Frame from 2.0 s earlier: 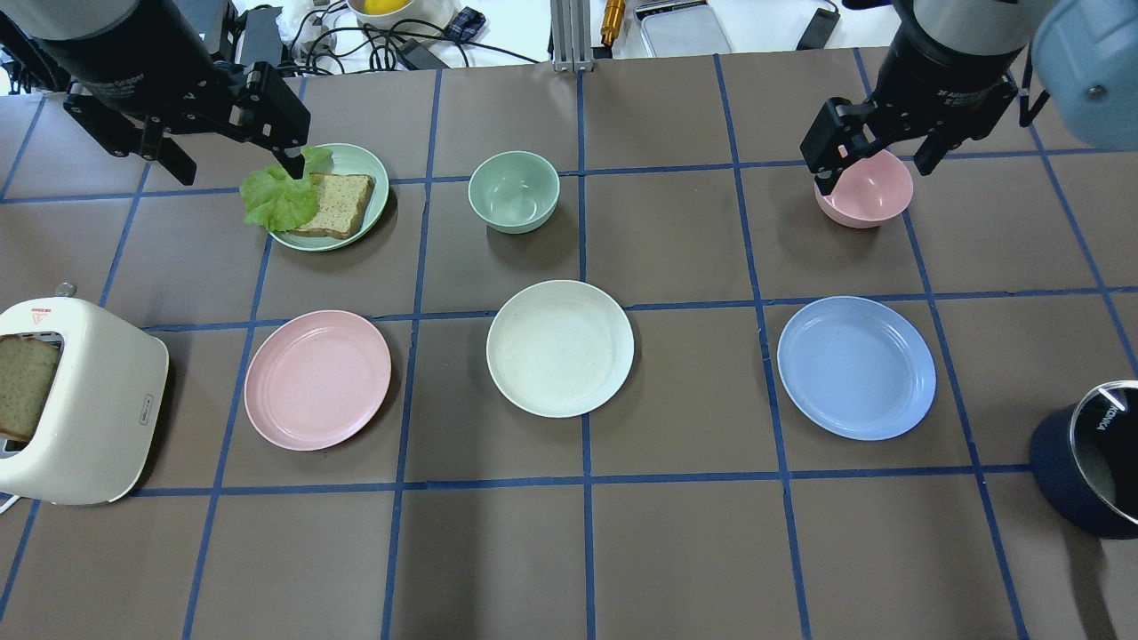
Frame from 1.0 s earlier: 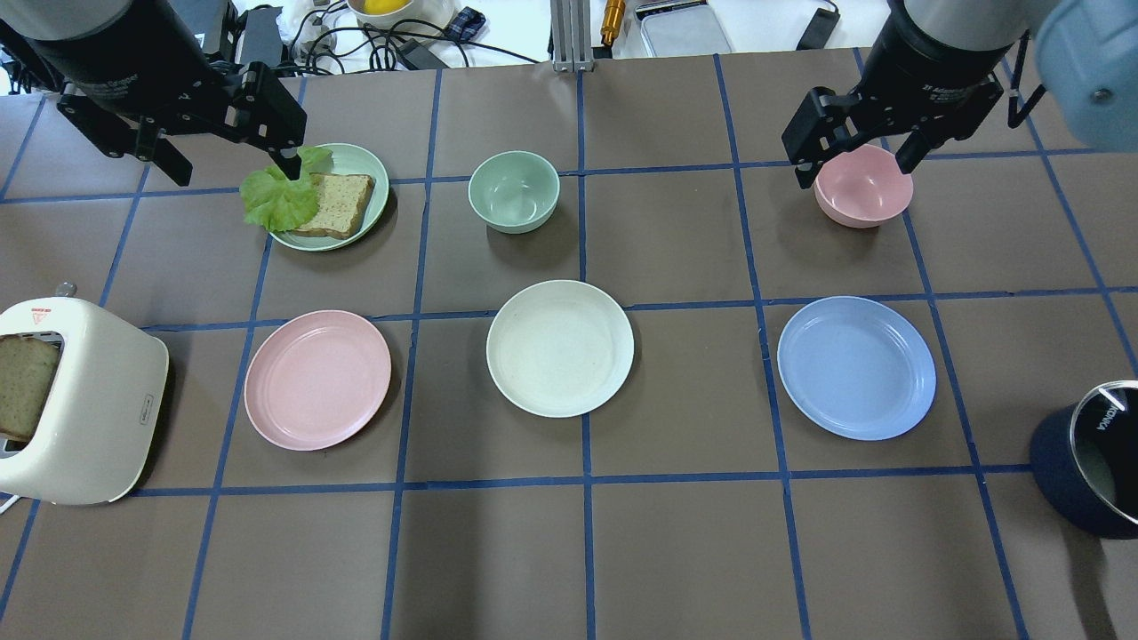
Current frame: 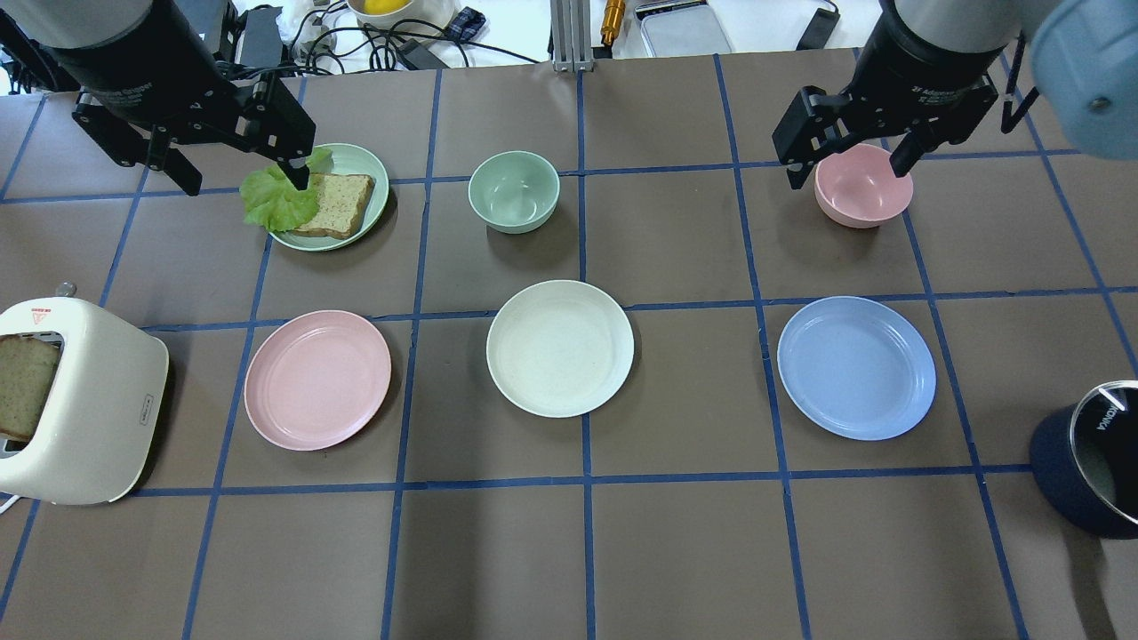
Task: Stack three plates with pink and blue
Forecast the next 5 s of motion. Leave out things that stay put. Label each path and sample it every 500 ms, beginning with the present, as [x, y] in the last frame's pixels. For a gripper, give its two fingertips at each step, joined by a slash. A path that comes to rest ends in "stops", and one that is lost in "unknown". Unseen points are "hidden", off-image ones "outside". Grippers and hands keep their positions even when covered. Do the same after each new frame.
robot's left gripper: [202, 188]/[301, 182] [204, 191]/[303, 185] [205, 190]/[303, 184] [201, 187]/[299, 181] [207, 195]/[305, 189] [229, 227]/[321, 223] [292, 312]/[370, 309] [333, 350]/[400, 352] [352, 369]/[412, 372] [368, 373]/[405, 375] [381, 359]/[386, 359]
robot's right gripper: [796, 179]/[890, 171] [797, 180]/[891, 171] [797, 180]/[891, 171] [798, 180]/[892, 171] [799, 180]/[892, 171] [799, 180]/[892, 171] [799, 180]/[892, 171] [798, 181]/[892, 171] [801, 188]/[892, 177] [844, 201]/[929, 187] [893, 230]/[967, 218]

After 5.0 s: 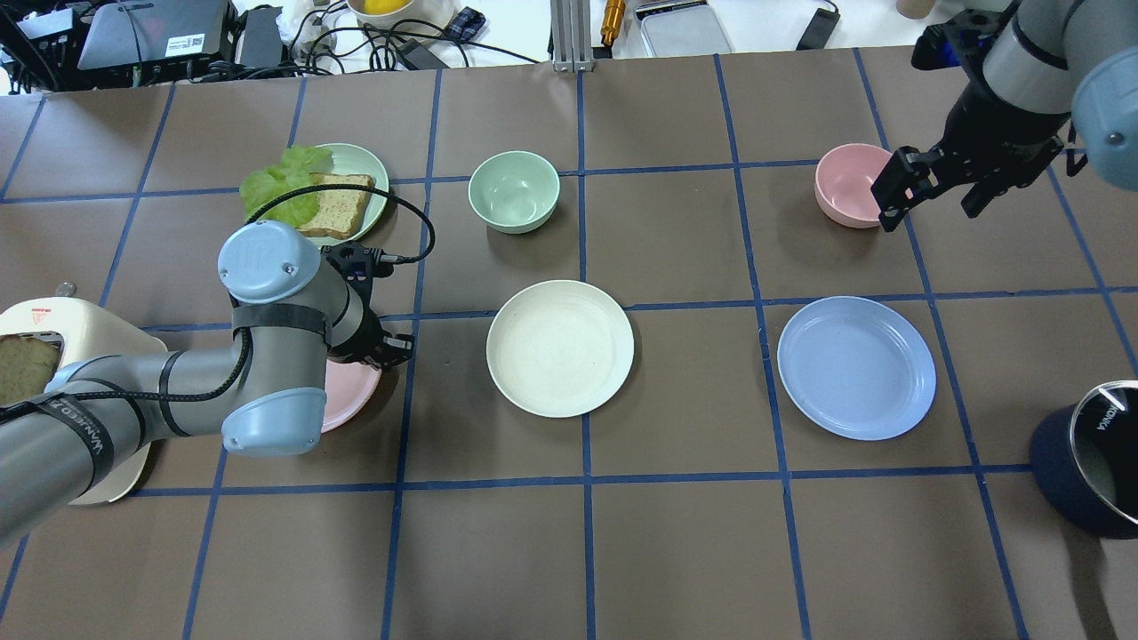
pink plate: [311, 368] [325, 333] [404, 318] [484, 312] [531, 337] [554, 350] stops
robot's left gripper: [380, 358]/[385, 358] [393, 328]/[396, 328] [463, 295]/[467, 295] [562, 297]/[565, 297] [612, 328]/[615, 329] [623, 342]/[627, 343] [617, 343]/[634, 344] [584, 290]/[647, 290] [486, 237]/[564, 230] [371, 222]/[457, 214] [323, 204]/[413, 193]
robot's right gripper: [895, 233]/[970, 221] [904, 271]/[975, 258] [898, 286]/[961, 278] [901, 306]/[959, 301] [896, 332]/[950, 329] [898, 342]/[944, 338] [902, 340]/[944, 337] [903, 341]/[939, 339] [914, 337]/[931, 336] [916, 339]/[927, 339] [917, 342]/[923, 342]

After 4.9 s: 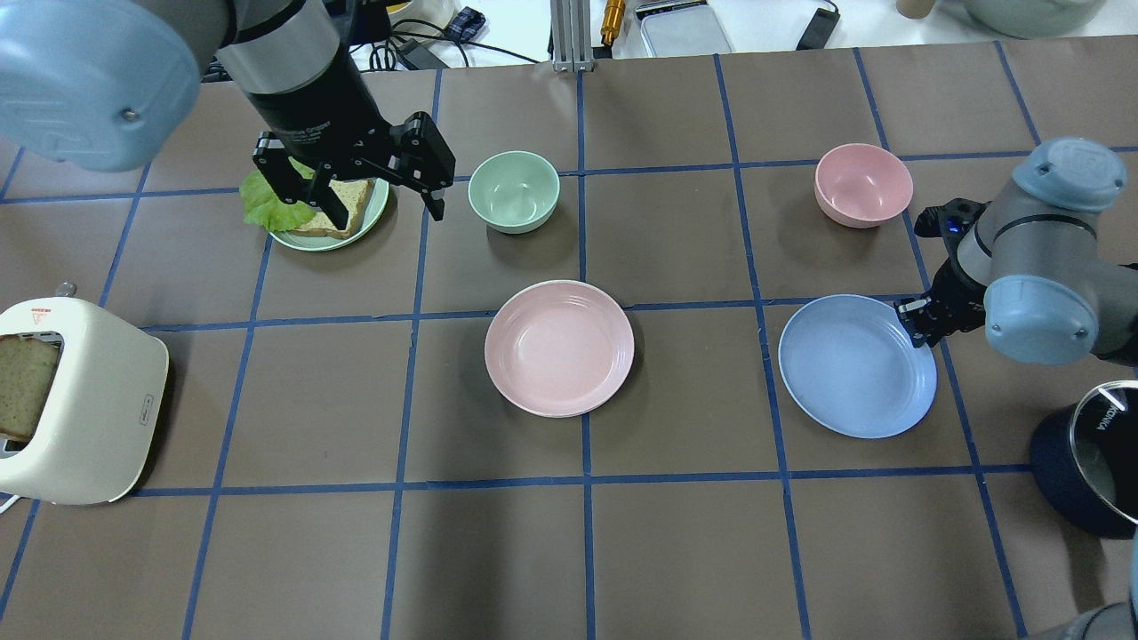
blue plate: [857, 366] [851, 344] [834, 322] [796, 302] [720, 279] [658, 274] [606, 291] [564, 306] [544, 317] [547, 322] [552, 327]
robot's left gripper: [327, 211]/[417, 201] [316, 193]/[405, 181] stops
robot's right gripper: [916, 342]/[923, 342] [922, 333]/[925, 333] [916, 314]/[919, 314] [878, 297]/[881, 297] [797, 275]/[800, 275] [740, 278]/[743, 279] [681, 297]/[685, 297] [635, 311]/[638, 312] [620, 320]/[623, 321] [624, 323]/[627, 324] [628, 329]/[631, 329]

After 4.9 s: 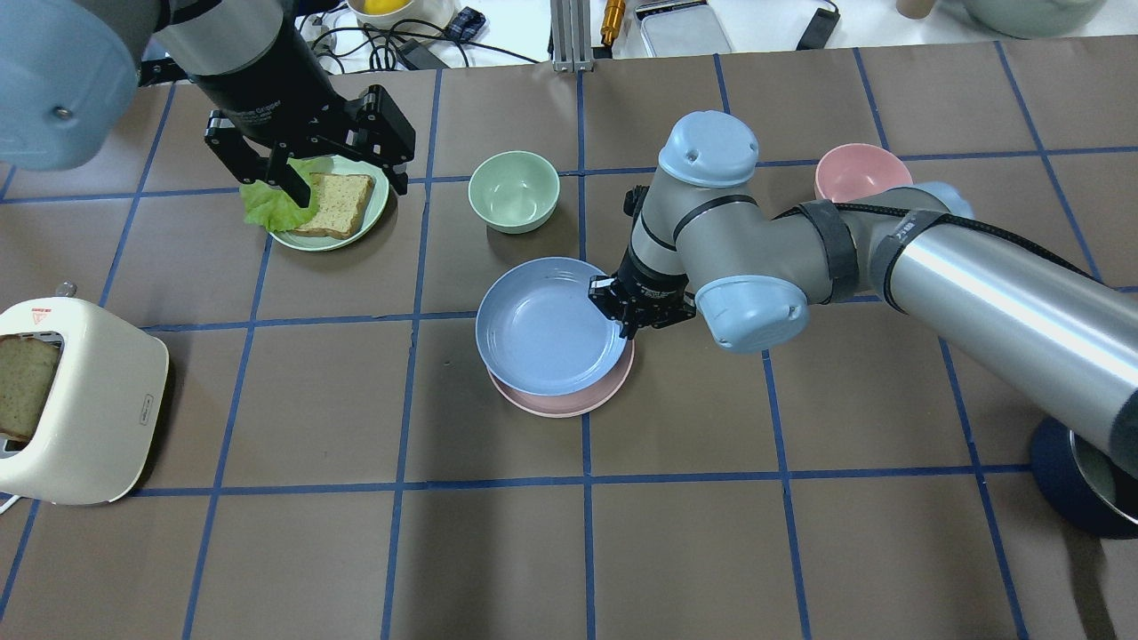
robot's left gripper: [311, 199]/[401, 187] [311, 199]/[401, 187] [309, 198]/[399, 186] [308, 198]/[398, 185] [308, 197]/[398, 185] [307, 197]/[397, 185] [281, 193]/[374, 186] [271, 191]/[365, 185] stops
robot's right gripper: [627, 328]/[630, 329] [630, 334]/[633, 334] [631, 338]/[634, 338] [629, 338]/[634, 339] [627, 312]/[674, 319] [623, 255]/[690, 263] [681, 199]/[754, 198] [763, 173]/[845, 160] [803, 178]/[892, 163] [807, 191]/[902, 176] [795, 193]/[890, 181]

